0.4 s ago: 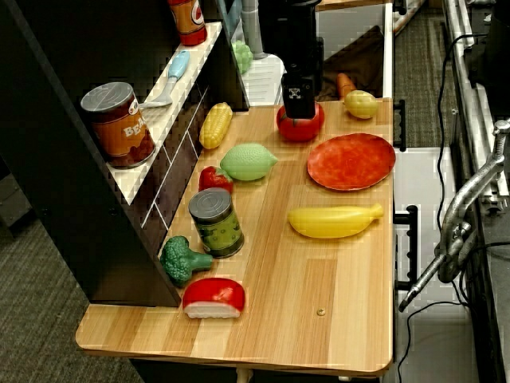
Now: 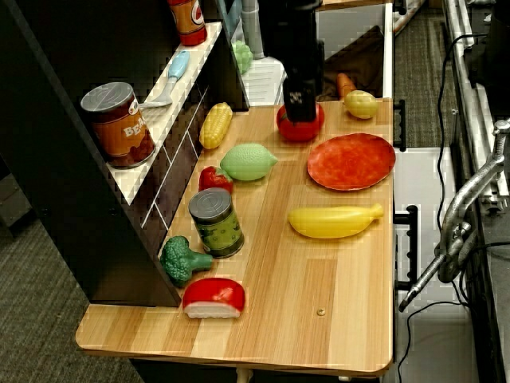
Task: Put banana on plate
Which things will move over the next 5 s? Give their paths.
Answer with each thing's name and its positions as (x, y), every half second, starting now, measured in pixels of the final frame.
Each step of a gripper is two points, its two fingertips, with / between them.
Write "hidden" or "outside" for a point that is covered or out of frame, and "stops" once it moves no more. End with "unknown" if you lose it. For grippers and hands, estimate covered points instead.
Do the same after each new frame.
yellow banana: (334, 221) (334, 221) (334, 221) (334, 221) (334, 221) (334, 221) (334, 222) (333, 224) (333, 226) (338, 207) (347, 175)
black robot gripper: (301, 120)/(308, 93) (309, 151)/(314, 119) (316, 182)/(321, 146) (318, 203)/(323, 165) (316, 216)/(322, 179) (315, 230)/(320, 192) (316, 241)/(321, 203) (320, 247)/(325, 209) (325, 254)/(328, 215) (331, 237)/(334, 199) (339, 203)/(342, 168)

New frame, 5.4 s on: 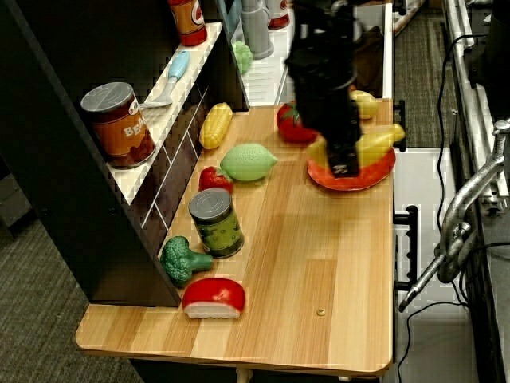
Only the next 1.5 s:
yellow banana: (354, 149) (380, 141) (388, 137) (369, 137)
black robot gripper: (346, 176)/(347, 144) (371, 166)/(372, 134) (380, 159)/(380, 127) (363, 154)/(362, 124)

